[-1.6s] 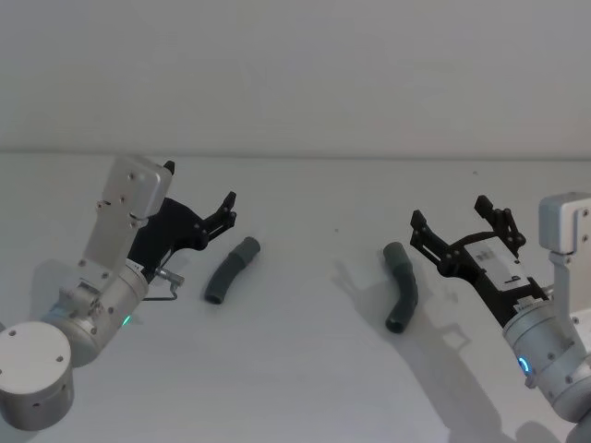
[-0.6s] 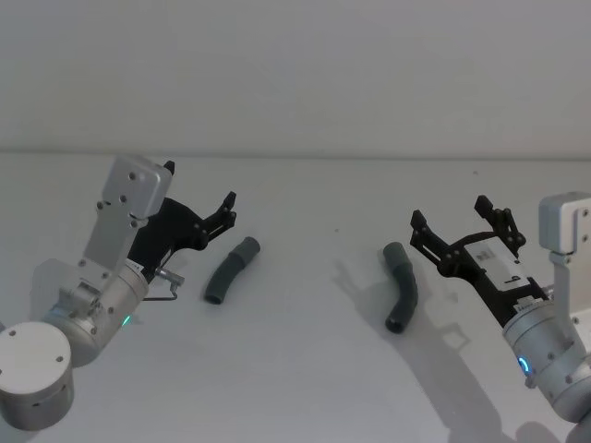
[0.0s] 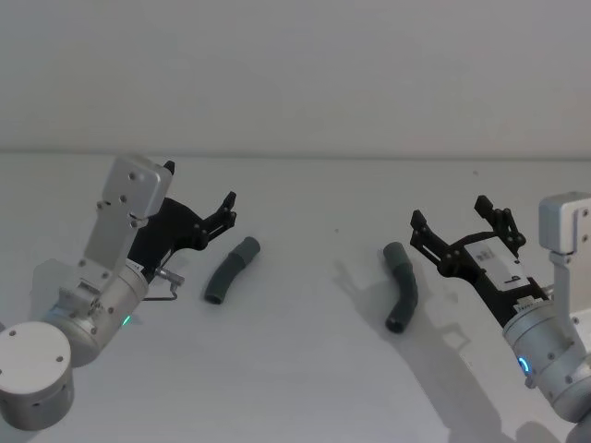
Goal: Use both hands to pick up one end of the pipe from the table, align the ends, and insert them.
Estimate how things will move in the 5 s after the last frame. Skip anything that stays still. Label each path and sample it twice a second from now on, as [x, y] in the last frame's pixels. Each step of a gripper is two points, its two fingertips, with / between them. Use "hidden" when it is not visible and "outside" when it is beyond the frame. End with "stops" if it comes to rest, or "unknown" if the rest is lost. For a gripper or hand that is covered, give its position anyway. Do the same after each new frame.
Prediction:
robot's left gripper: [173, 163]/[231, 194] [172, 164]/[230, 196] [171, 182]/[225, 216] [188, 198]/[235, 236] [206, 214]/[250, 252] [211, 219]/[257, 253] [206, 225]/[253, 253] [205, 227]/[252, 255] [209, 232]/[255, 259] [211, 236]/[255, 262] [221, 242]/[247, 258]

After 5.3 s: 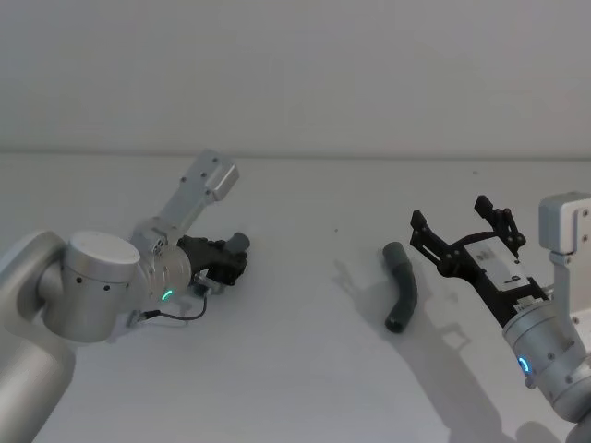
robot's right gripper: [417, 215]/[478, 200] [417, 215]/[478, 200] [417, 215]/[478, 200] [405, 224]/[466, 206] [378, 246]/[437, 225] [373, 254]/[433, 237] [372, 267]/[430, 253] [370, 276]/[428, 263] [372, 285]/[429, 274] [374, 290]/[430, 279] [379, 290]/[427, 281]

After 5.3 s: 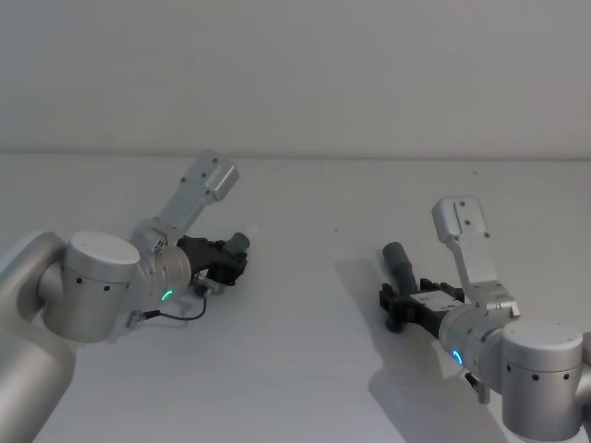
gray hose with white connector: [223, 259] [223, 259] [223, 259] [231, 243] [241, 222] [251, 216] [260, 220] [265, 230] [271, 243] [269, 255] [271, 262]
gray corrugated hose: [403, 286] [402, 287] [402, 289] [404, 272] [407, 250] [413, 244] [421, 247] [410, 261] [393, 278] [391, 284] [388, 284]
robot's left gripper: [225, 246]/[241, 255] [225, 246]/[241, 255] [225, 246]/[241, 255] [230, 239]/[246, 250] [243, 207]/[258, 221] [257, 198]/[270, 215] [270, 205]/[278, 224] [281, 218]/[285, 240] [284, 231]/[286, 254] [282, 247]/[281, 270] [285, 251]/[284, 275]
robot's right gripper: [387, 289]/[420, 283] [397, 287]/[412, 285] [397, 288]/[412, 285] [391, 277]/[406, 274] [394, 244]/[409, 238] [413, 255]/[426, 245] [420, 256]/[433, 243] [406, 266]/[417, 250] [392, 286]/[401, 268] [389, 295]/[398, 276] [386, 296]/[395, 277]

